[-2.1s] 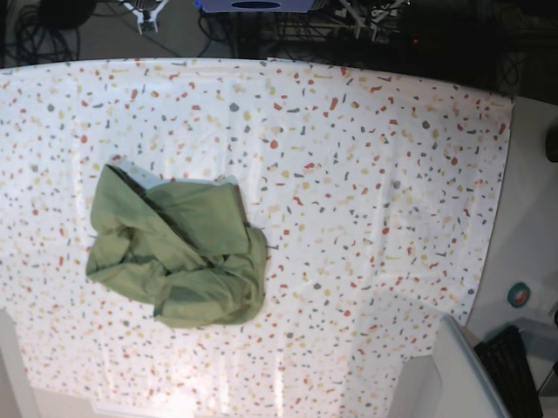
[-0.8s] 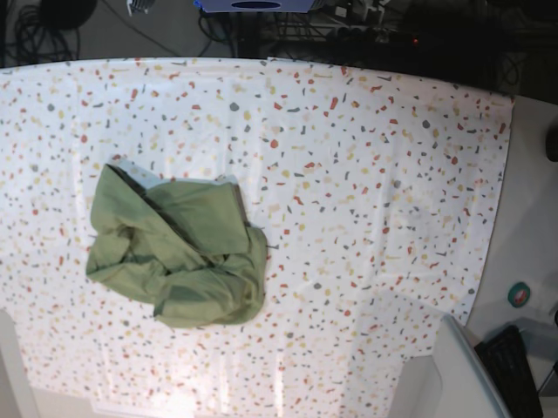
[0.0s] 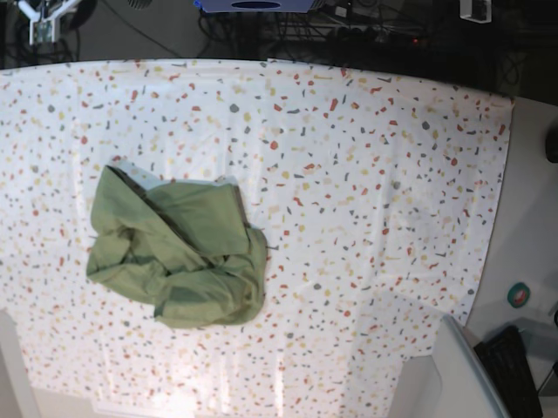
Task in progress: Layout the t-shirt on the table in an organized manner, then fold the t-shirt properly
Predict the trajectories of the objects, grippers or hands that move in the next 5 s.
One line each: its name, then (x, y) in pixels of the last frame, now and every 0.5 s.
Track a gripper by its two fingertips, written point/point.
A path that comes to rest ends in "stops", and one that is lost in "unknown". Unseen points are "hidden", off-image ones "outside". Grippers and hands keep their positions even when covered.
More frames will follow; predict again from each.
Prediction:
green t-shirt: (178, 247) (178, 247) (178, 247) (171, 238) (150, 214) (144, 208) (142, 208) (142, 208) (144, 207) (183, 199) (220, 193)
robot's left gripper: (444, 27)/(444, 27) (443, 118)/(422, 122) (456, 167)/(429, 170) (448, 188)/(429, 191) (350, 199)/(349, 199) (205, 215)/(205, 215) (230, 243)/(230, 243) (292, 253)/(292, 253) (178, 211)/(178, 211) (266, 254)/(265, 254) (253, 264)/(252, 264)
robot's right gripper: (58, 42)/(58, 42) (137, 200)/(107, 214) (184, 242)/(160, 259) (135, 188)/(134, 189) (87, 136)/(86, 137) (100, 133)/(99, 133) (92, 126)/(91, 127) (94, 135)/(92, 136) (100, 121)/(99, 122) (147, 99)/(146, 100) (232, 115)/(231, 116)

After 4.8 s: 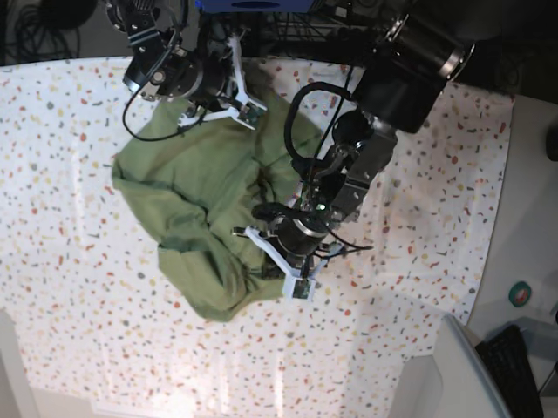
green t-shirt: (225, 190) (214, 197) (232, 191) (244, 187) (248, 187) (244, 189) (237, 185) (237, 186) (275, 228) (281, 233) (288, 239)
robot's left gripper: (270, 275)/(270, 275) (256, 207)/(256, 207) (314, 181)/(314, 181) (318, 181)/(317, 181) (337, 183)/(336, 183) (373, 208)/(373, 208) (348, 215)/(348, 215) (282, 160)/(282, 160) (335, 224)/(335, 224) (328, 280)/(328, 280) (385, 206)/(385, 206)
robot's right gripper: (244, 99)/(243, 100) (234, 115)/(220, 133) (170, 181)/(150, 198) (191, 199)/(173, 218) (159, 201)/(158, 201) (118, 191)/(117, 191) (159, 170)/(146, 176) (144, 258)/(126, 266) (181, 241)/(178, 242) (166, 190)/(163, 191) (164, 263)/(136, 268)

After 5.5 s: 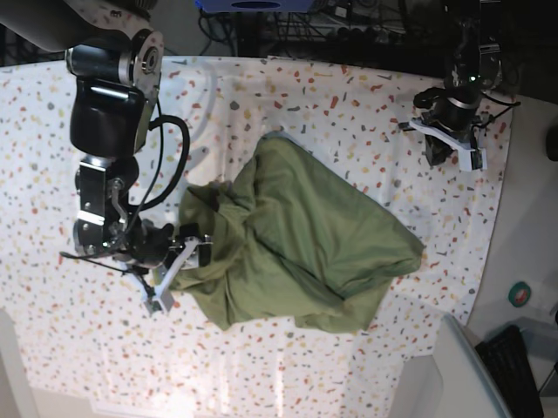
green t-shirt: (295, 244) (277, 242) (270, 232) (250, 220) (226, 214) (221, 212) (222, 212) (197, 288) (206, 299) (229, 245) (237, 226)
robot's left gripper: (432, 162)/(431, 162) (421, 166)/(421, 166) (359, 215)/(353, 214) (354, 225)/(349, 224) (383, 241)/(377, 241) (424, 203)/(378, 211) (355, 205)/(353, 206) (359, 347)/(356, 347) (362, 288)/(359, 288) (366, 222)/(363, 222) (381, 205)/(351, 207)
robot's right gripper: (203, 265)/(177, 268) (154, 226)/(153, 226) (134, 196)/(134, 196) (86, 177)/(85, 177) (42, 170)/(41, 170) (47, 169)/(46, 169) (51, 162)/(51, 162) (19, 282)/(19, 282) (20, 228)/(20, 228) (55, 190)/(54, 190) (60, 196)/(60, 196)

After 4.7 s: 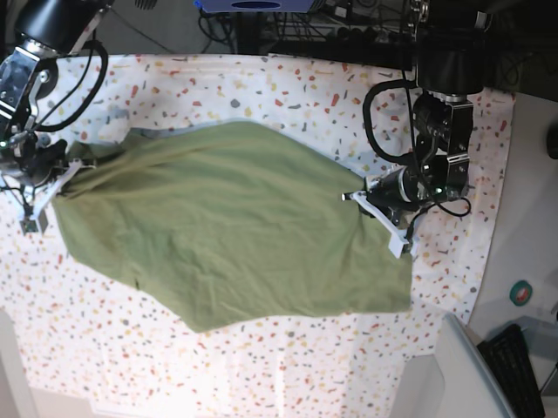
green t-shirt: (237, 226) (237, 226) (237, 226) (235, 222) (232, 213) (232, 213) (232, 213) (232, 213) (232, 213) (234, 212) (246, 201)
robot's left gripper: (365, 209)/(362, 209) (404, 203)/(366, 207) (351, 234)/(344, 234) (286, 209)/(286, 209) (295, 236)/(295, 236) (382, 226)/(382, 226) (407, 175)/(377, 185) (385, 183)/(380, 185) (395, 194)/(395, 194) (396, 196)/(368, 208) (410, 205)/(409, 205)
robot's right gripper: (60, 194)/(60, 194) (58, 191)/(57, 191) (56, 161)/(41, 159) (73, 190)/(73, 190) (79, 151)/(78, 151) (123, 161)/(122, 162) (123, 170)/(122, 171) (123, 160)/(122, 160) (124, 160)/(123, 160) (128, 150)/(127, 150) (127, 154)/(126, 154)

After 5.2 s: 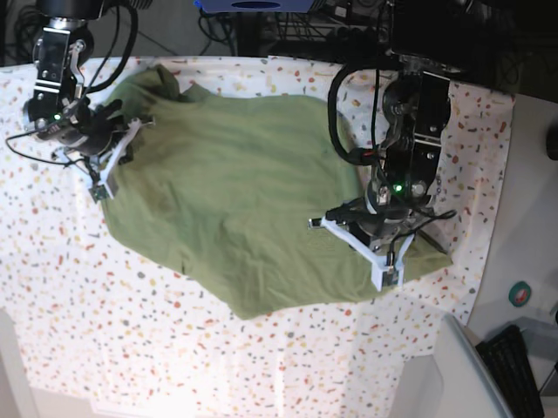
robot's left gripper: (360, 241)/(359, 241) (305, 270)/(304, 270) (327, 293)/(293, 291) (336, 239)/(336, 239) (325, 290)/(325, 290) (332, 306)/(332, 306) (387, 254)/(360, 260) (363, 264)/(335, 268) (349, 269)/(322, 273) (345, 267)/(325, 269) (346, 273)/(344, 273)

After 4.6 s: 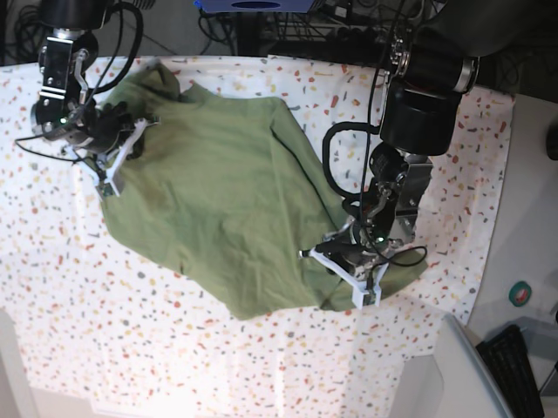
green t-shirt: (242, 196) (244, 196) (249, 198) (249, 198) (249, 198) (250, 197) (250, 194) (251, 192) (251, 192) (250, 191) (237, 219)
robot's left gripper: (339, 268)/(330, 269) (352, 259)/(350, 259) (384, 199)/(382, 200) (384, 215)/(382, 216) (405, 209)/(364, 234) (421, 175)/(376, 192) (388, 181)/(364, 188) (405, 174)/(404, 174) (405, 167)/(404, 167) (405, 167)/(404, 167) (420, 224)/(419, 225)
robot's right gripper: (136, 157)/(135, 157) (135, 158)/(134, 158) (134, 162)/(133, 162) (134, 165)/(134, 165) (134, 165)/(133, 165) (134, 164)/(134, 164) (132, 163)/(132, 163) (82, 142)/(70, 142) (115, 106)/(90, 104) (124, 108)/(118, 108) (60, 175)/(59, 175)

